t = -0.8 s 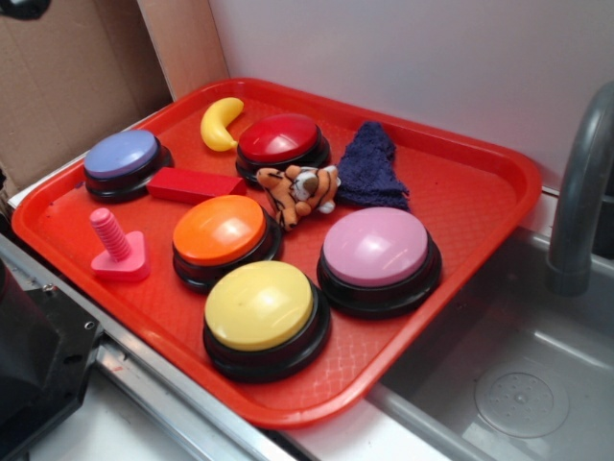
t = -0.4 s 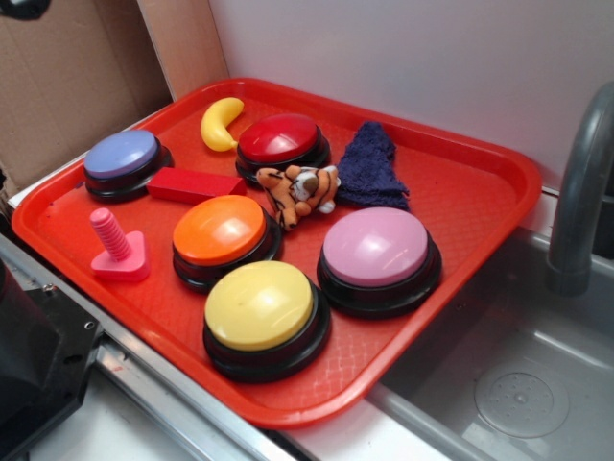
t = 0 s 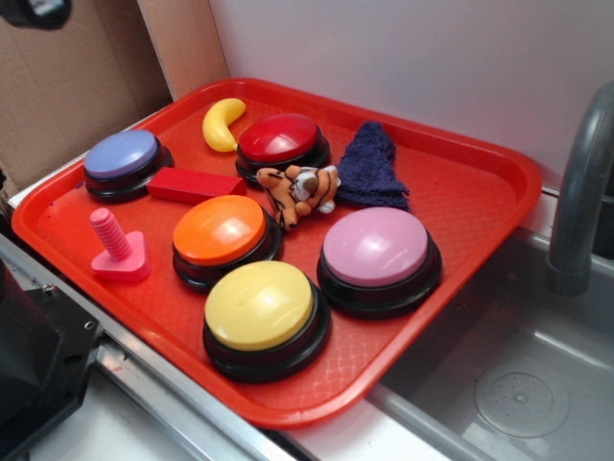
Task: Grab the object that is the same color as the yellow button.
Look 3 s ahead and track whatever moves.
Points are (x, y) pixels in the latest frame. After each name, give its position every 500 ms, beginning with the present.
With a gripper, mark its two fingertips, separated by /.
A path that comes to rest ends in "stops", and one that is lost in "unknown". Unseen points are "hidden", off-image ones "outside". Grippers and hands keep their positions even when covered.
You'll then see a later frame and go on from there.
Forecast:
robot's right gripper: (3, 19)/(59, 28) (72, 46)/(138, 44) (133, 69)/(197, 58) (182, 106)/(240, 95) (199, 125)/(255, 116) (206, 140)/(259, 132) (214, 128)/(250, 123)

